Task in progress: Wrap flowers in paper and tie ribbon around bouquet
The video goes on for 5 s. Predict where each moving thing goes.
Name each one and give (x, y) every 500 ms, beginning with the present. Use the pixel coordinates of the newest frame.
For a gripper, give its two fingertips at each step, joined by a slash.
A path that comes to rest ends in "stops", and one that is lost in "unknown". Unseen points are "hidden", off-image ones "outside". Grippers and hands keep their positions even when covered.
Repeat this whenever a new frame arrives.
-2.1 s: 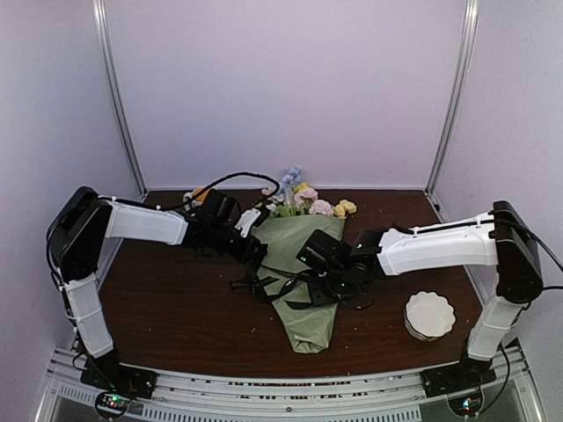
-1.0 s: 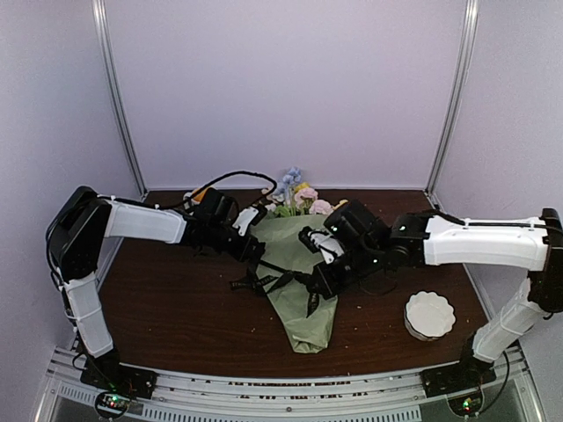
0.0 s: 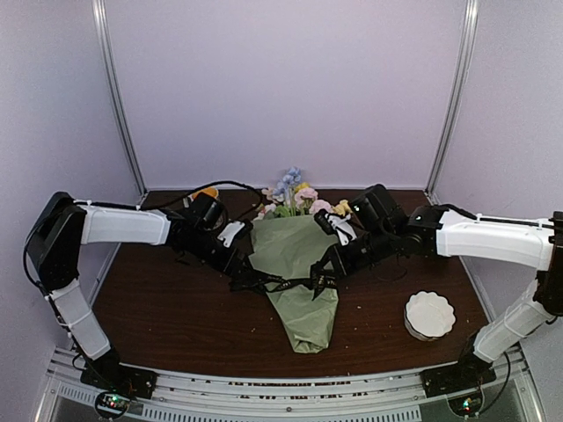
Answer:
black printed ribbon: (283, 284) (283, 283) (282, 282) (281, 282) (292, 279) (303, 278) (308, 281) (313, 282) (309, 281) (299, 270) (296, 265)
robot's left gripper: (239, 268)/(254, 274) (223, 282)/(238, 288) (218, 274)/(232, 280) (222, 283)/(232, 287) (213, 274)/(213, 274) (196, 265)/(196, 265) (186, 276)/(186, 276) (190, 275)/(190, 275) (193, 275)/(193, 275) (196, 277)/(196, 277) (209, 280)/(209, 280)
robot's right gripper: (317, 271)/(317, 271) (318, 274)/(319, 274) (324, 267)/(324, 267) (325, 268)/(325, 268) (376, 242)/(377, 242) (427, 244)/(428, 244) (460, 222)/(461, 223) (449, 211)/(450, 211) (403, 152)/(403, 152) (358, 113)/(358, 113) (330, 98)/(330, 98)

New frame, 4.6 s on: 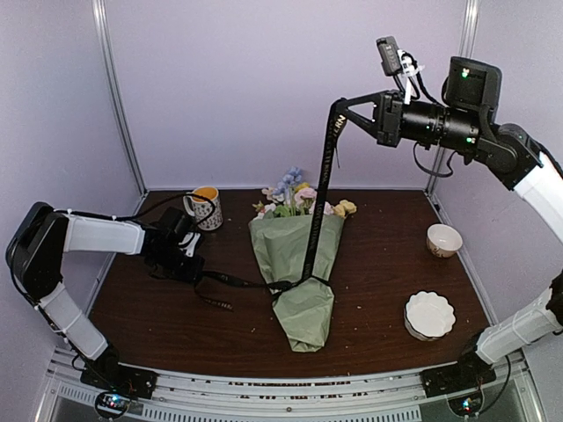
flower bouquet in green paper: (299, 258) (299, 258) (299, 258) (299, 258) (299, 257) (297, 231) (293, 241) (291, 248) stops
black printed ribbon: (296, 266) (296, 265) (296, 263) (297, 258) (302, 264) (318, 260) (315, 279) (309, 289) (297, 288) (286, 286) (288, 291)
robot's left gripper: (201, 278)/(201, 278) (209, 280)/(209, 280) (210, 280)/(210, 280) (224, 264)/(224, 264) (234, 237)/(234, 237) (155, 270)/(155, 270) (140, 282)/(140, 282) (134, 292)/(134, 292) (143, 275)/(143, 275) (216, 187)/(216, 187) (248, 183)/(248, 183)
robot's right gripper: (338, 106)/(339, 106) (332, 99)/(333, 99) (331, 106)/(331, 106) (326, 110)/(327, 110) (331, 130)/(332, 130) (513, 243)/(514, 244) (512, 270)/(512, 271) (509, 272)/(509, 272) (496, 253)/(496, 254) (392, 219)/(392, 219) (337, 283)/(361, 264)

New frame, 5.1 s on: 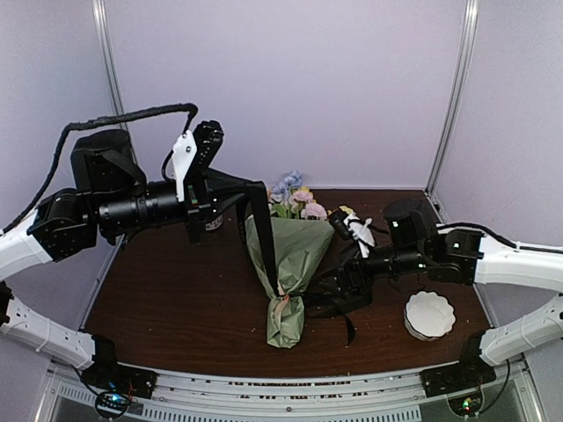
black printed ribbon: (290, 293) (290, 293) (293, 294) (299, 298) stops
robot's left gripper: (252, 186)/(252, 186) (248, 183)/(248, 183) (223, 203)/(223, 203) (232, 302)/(242, 327) (232, 245)/(246, 269) (263, 244)/(268, 258) (270, 254)/(270, 254) (267, 254)/(267, 254) (266, 252)/(266, 252) stops
robot's right gripper: (313, 283)/(332, 259) (263, 265)/(267, 256) (266, 256)/(266, 256) (276, 249)/(277, 249) (271, 254)/(272, 254) (271, 254)/(271, 254) (272, 256)/(273, 256) (316, 249)/(328, 241) (336, 318)/(354, 308) (346, 330)/(353, 326) (347, 323)/(348, 323)

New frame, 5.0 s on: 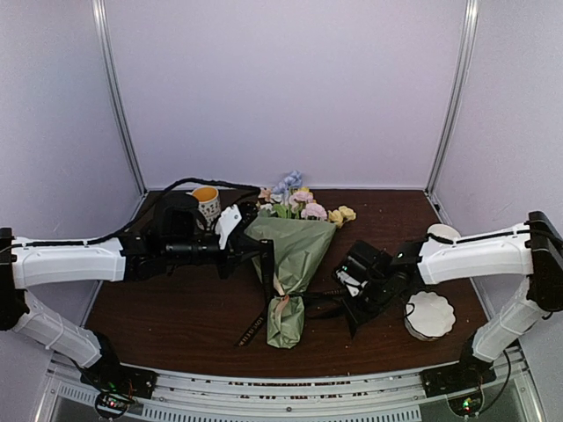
black printed ribbon: (302, 299) (286, 255) (277, 269) (274, 280) (273, 286) (272, 288) (271, 288) (270, 288) (269, 288) (271, 288) (282, 289)
robot's left gripper: (264, 248)/(264, 248) (266, 262)/(266, 262) (268, 276)/(268, 276) (268, 271)/(268, 271) (268, 268)/(268, 268) (268, 269)/(268, 269) (269, 270)/(269, 270) (234, 244)/(249, 256) (192, 274)/(210, 277) (207, 280)/(207, 280) (288, 288)/(288, 288)
robot's right gripper: (348, 318)/(349, 317) (272, 101)/(273, 101) (218, 178)/(219, 178) (242, 216)/(271, 200) (270, 260)/(280, 245) (268, 269)/(274, 258) (271, 267)/(271, 266) (271, 266)/(272, 266) (272, 266)/(273, 266) (274, 266)/(275, 266) (282, 252)/(282, 252)

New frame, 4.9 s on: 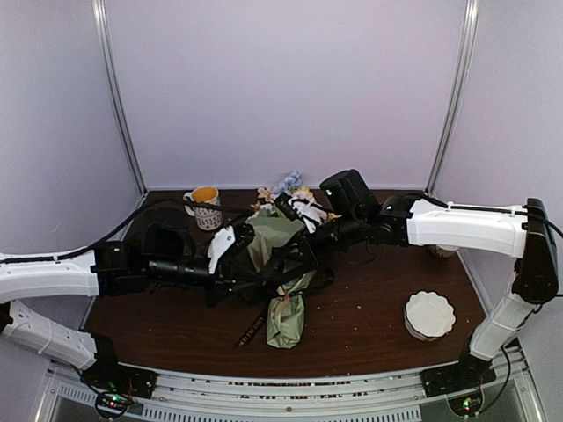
black printed ribbon: (276, 287) (298, 298) (307, 304) (300, 303) stops
robot's left gripper: (261, 279)/(261, 279) (373, 309)/(373, 309) (405, 332)/(401, 346) (334, 275)/(334, 305) (264, 243)/(277, 264) (281, 263)/(281, 263) (280, 264)/(280, 264) (280, 264)/(280, 264) (279, 263)/(279, 263) (273, 263)/(273, 263) (272, 265)/(272, 265)
robot's right gripper: (280, 255)/(280, 255) (283, 245)/(283, 245) (286, 245)/(287, 244) (285, 247)/(285, 246) (276, 251)/(277, 251) (275, 251)/(276, 251) (293, 280)/(302, 273) (280, 296)/(289, 289) (281, 298)/(286, 294) (301, 299)/(302, 299) (334, 315)/(334, 314)

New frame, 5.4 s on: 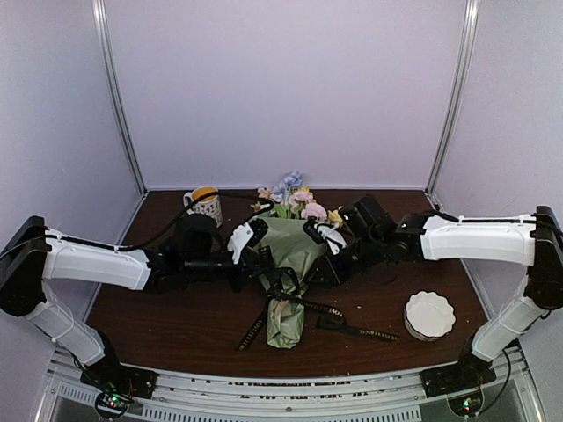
robot's right gripper: (305, 282)/(315, 276) (282, 264)/(287, 261) (281, 294)/(282, 292) (277, 300)/(278, 298) (272, 302)/(275, 297) (277, 294)/(277, 293) (274, 301)/(278, 295) (275, 299)/(276, 299) (280, 283)/(280, 283) (284, 283)/(286, 281) (281, 295)/(285, 290)

